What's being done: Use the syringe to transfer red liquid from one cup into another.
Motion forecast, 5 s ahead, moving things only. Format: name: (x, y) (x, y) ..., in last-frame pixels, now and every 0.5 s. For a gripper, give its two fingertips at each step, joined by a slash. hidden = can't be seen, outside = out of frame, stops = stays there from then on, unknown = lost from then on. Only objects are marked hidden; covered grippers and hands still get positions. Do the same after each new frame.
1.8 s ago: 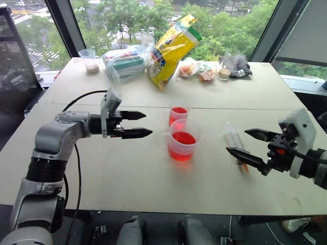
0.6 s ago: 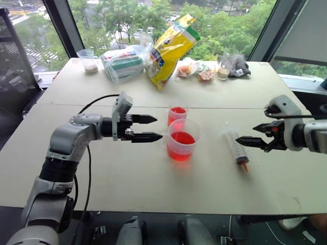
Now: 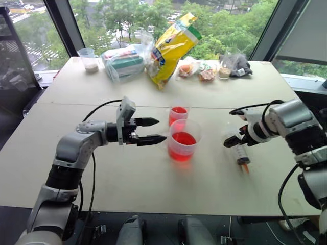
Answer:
clear syringe with orange tip: (236, 146) (239, 144) (221, 102) (196, 104) (186, 122) (185, 124) (187, 123) (187, 123) (188, 122) (188, 119) (189, 116)
left gripper: (159, 121)/(167, 138) (159, 121)/(167, 138) (161, 107)/(167, 123) (164, 95)/(169, 111) (176, 82)/(182, 100) (188, 82)/(192, 102) (193, 92)/(196, 99) (194, 94)/(196, 98) (193, 93)/(196, 97) (188, 91)/(191, 100) (182, 89)/(186, 103)
right gripper: (231, 138)/(224, 145) (230, 132)/(225, 141) (219, 93)/(208, 97) (201, 96)/(185, 99) (192, 113)/(175, 119) (191, 114)/(174, 121) (193, 114)/(176, 120) (193, 115)/(177, 120) (193, 116)/(177, 123) (193, 114)/(177, 120) (194, 111)/(178, 117)

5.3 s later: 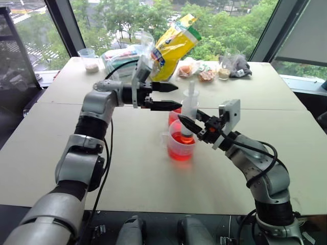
clear syringe with orange tip: (189, 114) (193, 93) (191, 78) (188, 77) (185, 80) (185, 82) (185, 83) (186, 83) (186, 81) (187, 80) (203, 82)
left gripper: (179, 88)/(182, 106) (163, 86)/(168, 102) (157, 76)/(165, 91) (180, 45)/(190, 61) (189, 51)/(198, 64) (195, 53)/(198, 57) (194, 56)/(197, 59) (188, 58)/(192, 62) (176, 57)/(183, 66) (164, 57)/(174, 70) (153, 80)/(160, 93)
right gripper: (194, 109)/(178, 115) (196, 90)/(180, 95) (194, 75)/(180, 78) (191, 73)/(177, 77) (189, 76)/(175, 80) (189, 78)/(174, 82) (189, 78)/(175, 82) (190, 78)/(176, 82) (191, 75)/(177, 80) (191, 72)/(177, 77) (206, 75)/(193, 77)

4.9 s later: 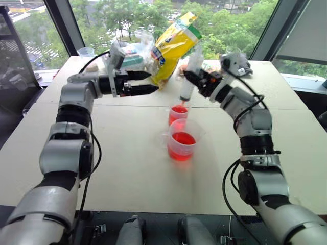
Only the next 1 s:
clear syringe with orange tip: (192, 76) (245, 106) (244, 145)
left gripper: (152, 75)/(159, 88) (156, 100)/(163, 114) (159, 110)/(166, 124)
right gripper: (196, 69)/(182, 71) (244, 97)/(235, 102) (239, 133)/(230, 138)

